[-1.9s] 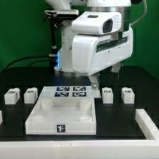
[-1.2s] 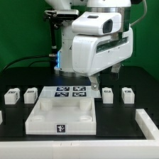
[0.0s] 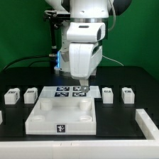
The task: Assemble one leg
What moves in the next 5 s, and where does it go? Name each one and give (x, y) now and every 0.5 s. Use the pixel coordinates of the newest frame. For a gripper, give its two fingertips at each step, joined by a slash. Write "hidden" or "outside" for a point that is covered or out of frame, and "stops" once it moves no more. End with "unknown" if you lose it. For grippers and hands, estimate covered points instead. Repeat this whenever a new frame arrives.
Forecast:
white square tabletop: (63, 116) (63, 116) (63, 116) (63, 116) (63, 116) (64, 116) (67, 116) (90, 119) (107, 122) (109, 125) (109, 126)
gripper: (86, 91)/(91, 83) (69, 94)/(69, 87) (62, 102)/(63, 94) (60, 108)/(61, 99) (60, 109)/(62, 101) (61, 105)/(61, 104) (61, 105)/(61, 104) (83, 107)/(83, 106) (98, 112)/(98, 111) (99, 115)/(99, 114) (99, 118)/(98, 111)

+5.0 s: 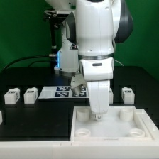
gripper: (99, 118)/(98, 111) (100, 120)/(99, 109) (99, 102)/(100, 93) (95, 98)/(102, 90) (93, 97)/(112, 92) (111, 94)/(134, 92) (121, 93)/(143, 90) (114, 95)/(136, 93) (121, 92)/(143, 91) (121, 97)/(142, 95) (120, 97)/(138, 96)

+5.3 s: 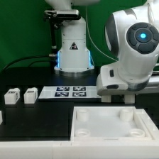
white table leg with tags: (129, 95) (128, 87) (129, 76) (129, 71) (126, 72) (130, 78) (132, 85) (128, 89) (134, 97) (136, 101) (138, 107)
gripper: (124, 97)/(133, 97) (124, 95)/(133, 94) (124, 70)/(133, 69) (126, 73)/(136, 72) (122, 72)/(132, 70) (122, 80)/(133, 78) (130, 85)/(142, 83) (122, 87)/(134, 85) (129, 96)/(142, 94) (130, 99)/(143, 97) (129, 106)/(143, 103)

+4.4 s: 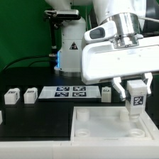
white table leg with tags: (136, 100) (137, 106) (139, 111) (140, 116) (140, 116) (141, 117) stops
gripper: (130, 99)/(144, 97) (128, 105)/(142, 103) (131, 110)/(145, 108) (133, 116)/(147, 114) (133, 116)/(147, 113) (128, 118)/(152, 114) (123, 110)/(155, 105) (124, 102)/(156, 96) (128, 104)/outside (127, 108)/outside (124, 114)/(156, 108)

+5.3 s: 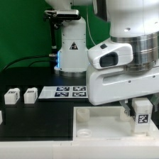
gripper: (132, 115)/(151, 111) (133, 115)/(147, 112) (134, 113)/(148, 115) (137, 112)/(147, 118) (125, 111)/(155, 116) (129, 112)/outside (128, 115)/(156, 108) (135, 113)/(148, 110) (134, 112)/(149, 112) (133, 111)/(145, 115) (128, 110)/(151, 116)

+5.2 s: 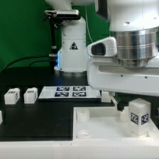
gripper: (124, 111)/(156, 115) (125, 114)/(156, 109) (131, 114)/(149, 110) (134, 113)/(148, 111) (132, 112)/(147, 114) (132, 110)/(142, 115) (128, 109)/(147, 118) (122, 110)/(156, 114) (126, 113)/(158, 110) (132, 113)/(153, 111) (135, 112)/(150, 112)

